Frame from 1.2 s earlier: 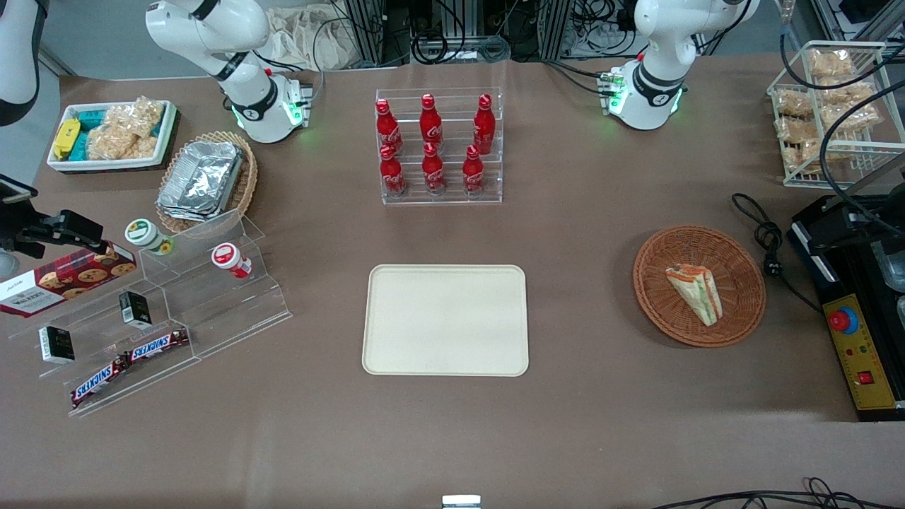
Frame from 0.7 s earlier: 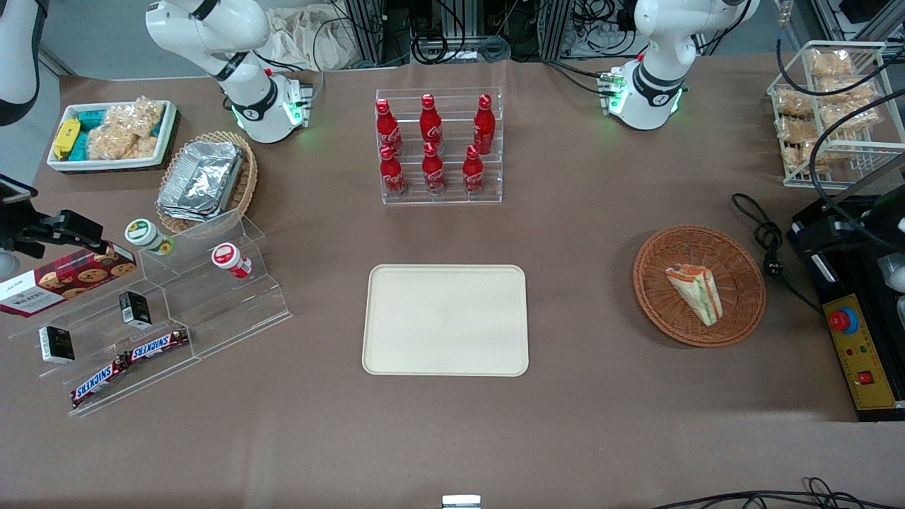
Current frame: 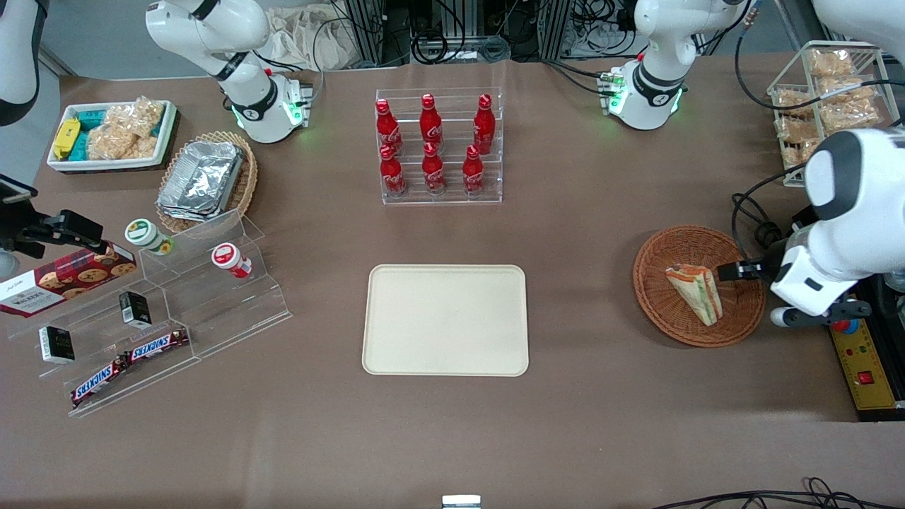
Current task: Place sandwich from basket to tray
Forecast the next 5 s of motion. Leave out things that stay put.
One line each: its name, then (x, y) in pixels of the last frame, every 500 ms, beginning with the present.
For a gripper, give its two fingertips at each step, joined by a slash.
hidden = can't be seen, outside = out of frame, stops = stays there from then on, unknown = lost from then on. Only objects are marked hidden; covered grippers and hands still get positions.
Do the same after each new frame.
wrapped triangular sandwich: (696, 293) (696, 293) (696, 293) (728, 285) (738, 277) (649, 284) (538, 309) (505, 323) stops
gripper: (723, 284)/(768, 277) (694, 290)/(729, 276) (688, 298)/(717, 284) (704, 283)/(714, 279) (776, 273)/(785, 270) (643, 271)/(652, 271) (521, 300)/(528, 302) (498, 319)/(504, 319) (488, 321)/(516, 322) (543, 316)/(592, 310) (698, 288)/(759, 286)

